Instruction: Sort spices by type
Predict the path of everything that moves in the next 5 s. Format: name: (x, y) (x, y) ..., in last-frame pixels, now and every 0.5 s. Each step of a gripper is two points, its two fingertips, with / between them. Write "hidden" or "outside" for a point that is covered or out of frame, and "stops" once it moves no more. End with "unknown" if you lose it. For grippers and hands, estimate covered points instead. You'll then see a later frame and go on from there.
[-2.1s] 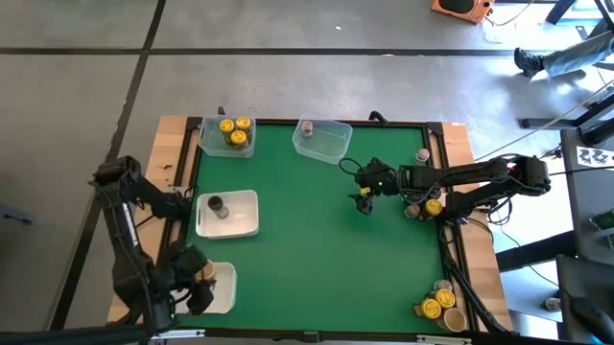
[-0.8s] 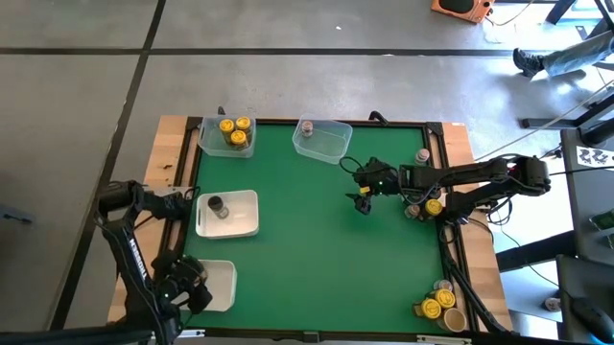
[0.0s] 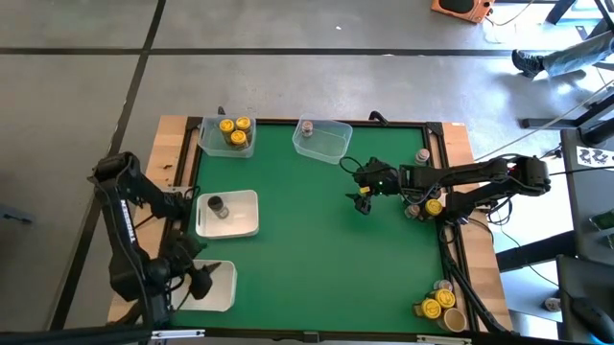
large jar with tan lid: (415, 194) (415, 194) (415, 194) (415, 194) (415, 194) (415, 194) (410, 194) (397, 195) (373, 202) (347, 209) (333, 214)
robot's left gripper: (209, 246)/(220, 262) (242, 211)/(252, 229) (269, 202)/(271, 219) (283, 197)/(285, 214) (286, 195)/(288, 215) (286, 191)/(289, 211) (286, 190)/(289, 210) stops
robot's right gripper: (346, 194)/(353, 176) (357, 190)/(364, 171) (383, 187)/(392, 169) (402, 189)/(412, 171) (414, 199)/(424, 181) (412, 199)/(423, 182) (409, 199)/(420, 183) (399, 198)/(407, 184) (378, 199)/(383, 184) (350, 215)/(349, 198) (336, 220)/(335, 202)

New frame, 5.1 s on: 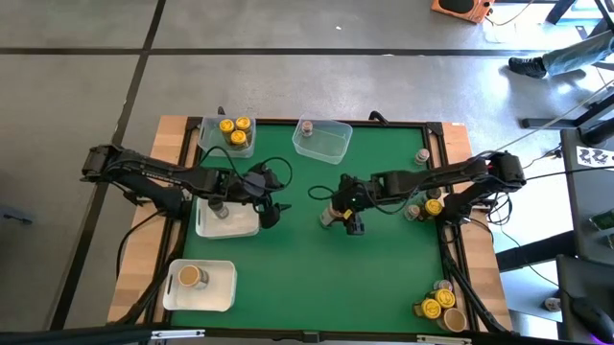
large jar with tan lid: (331, 215) (327, 213) (326, 213) (326, 213) (326, 213) (320, 216) (305, 225) (279, 246) (251, 265) (231, 274) (221, 269)
robot's left gripper: (285, 187)/(291, 206) (291, 187)/(296, 206) (321, 191)/(323, 212) (331, 199)/(334, 219) (330, 201)/(332, 221) (332, 204)/(333, 220) (315, 211)/(317, 229) (280, 233)/(281, 252) (258, 256)/(258, 276) (238, 262)/(239, 282) (222, 257)/(225, 275)
robot's right gripper: (335, 220)/(334, 201) (346, 219)/(345, 197) (358, 216)/(360, 194) (361, 215)/(365, 195) (358, 214)/(363, 194) (357, 213)/(362, 193) (355, 213)/(360, 193) stops

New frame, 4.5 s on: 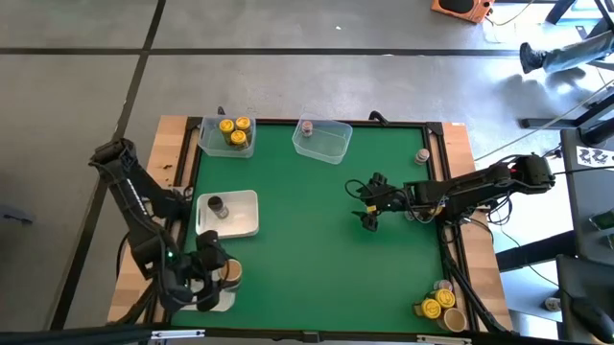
large jar with tan lid: (230, 274) (220, 269) (216, 269) (215, 269) (214, 268) (208, 272) stops
robot's left gripper: (237, 262)/(238, 282) (221, 256)/(224, 275) (221, 258)/(224, 276) (217, 257)/(221, 275) (217, 257)/(222, 274) (217, 256)/(222, 275) (216, 253)/(220, 276) (239, 248)/(241, 272) (266, 223)/(270, 248) (290, 214)/(295, 238) (296, 213)/(301, 236)
robot's right gripper: (351, 211)/(357, 192) (351, 211)/(357, 191) (350, 210)/(356, 190) (349, 210)/(355, 190) (349, 210)/(355, 190) (349, 210)/(355, 190) (349, 210)/(355, 190) (349, 210)/(354, 190) (349, 213)/(353, 192) (382, 209)/(388, 189) (407, 216)/(414, 196)

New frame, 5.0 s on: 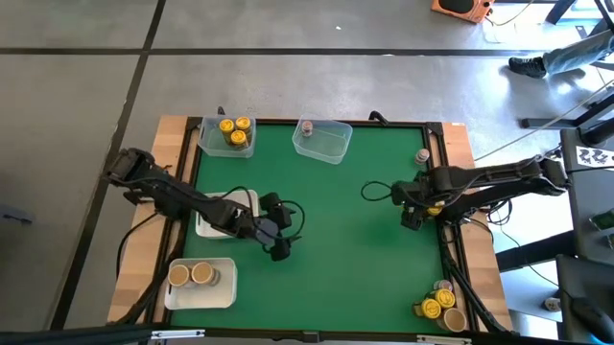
small jar with pink lid: hidden hidden hidden (371, 191) (350, 153) hidden hidden hidden (342, 142) stops
robot's left gripper: (296, 213)/(301, 236) (296, 214)/(301, 237) (296, 214)/(301, 237) (292, 209)/(296, 233) (281, 197)/(285, 222) stops
robot's right gripper: (406, 216)/(413, 196) (412, 221)/(418, 202) (411, 216)/(413, 206) (372, 193)/(375, 182) (352, 153)/(356, 143) (342, 138)/(346, 129) (342, 143)/(346, 134) (342, 147)/(347, 135) (344, 148)/(350, 131) (364, 175)/(370, 156) (398, 191)/(411, 175)

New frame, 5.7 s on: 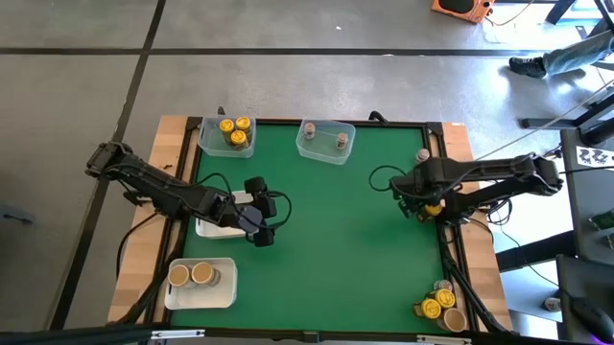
spice jar with yellow lid: (430, 210) (430, 210) (424, 209) (426, 209) (430, 210) (431, 211) (432, 211) (428, 216) (420, 221) (416, 221) (398, 213)
robot's right gripper: (419, 209)/(437, 199) (418, 214)/(436, 205) (404, 210)/(422, 200) (411, 211)/(429, 201) (413, 208)/(431, 199) (418, 209)/(437, 199) (422, 212)/(440, 200) (422, 221)/(438, 210) (414, 227)/(427, 216) (414, 226)/(424, 216) (388, 217)/(397, 207)

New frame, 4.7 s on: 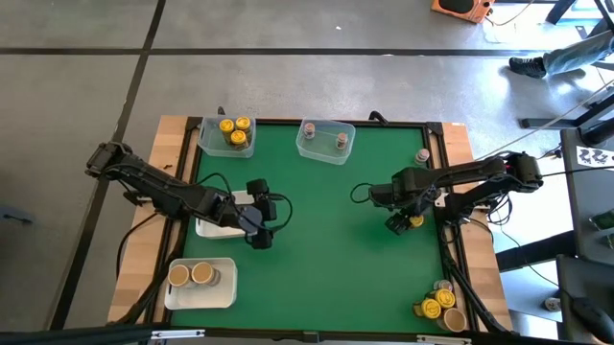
spice jar with yellow lid: (413, 220) (389, 208) (370, 198) (366, 199) (365, 197) (363, 197) (361, 197) stops
robot's left gripper: (283, 200)/(285, 225) (283, 200)/(285, 225) (282, 200)/(284, 225) (282, 200)/(284, 225) (282, 200)/(284, 225) (281, 201)/(284, 225) (281, 201)/(284, 225) (281, 201)/(284, 225) (299, 193)/(304, 216) (334, 189)/(340, 212) (353, 180)/(363, 200)
robot's right gripper: (406, 225)/(416, 215) (376, 210)/(384, 199) (362, 202)/(369, 190) (359, 205)/(365, 192) (360, 201)/(365, 187) (356, 204)/(361, 190) (355, 206)/(360, 193) (355, 205)/(362, 186) (372, 191)/(383, 169) (385, 193)/(400, 173) (385, 184)/(402, 166)

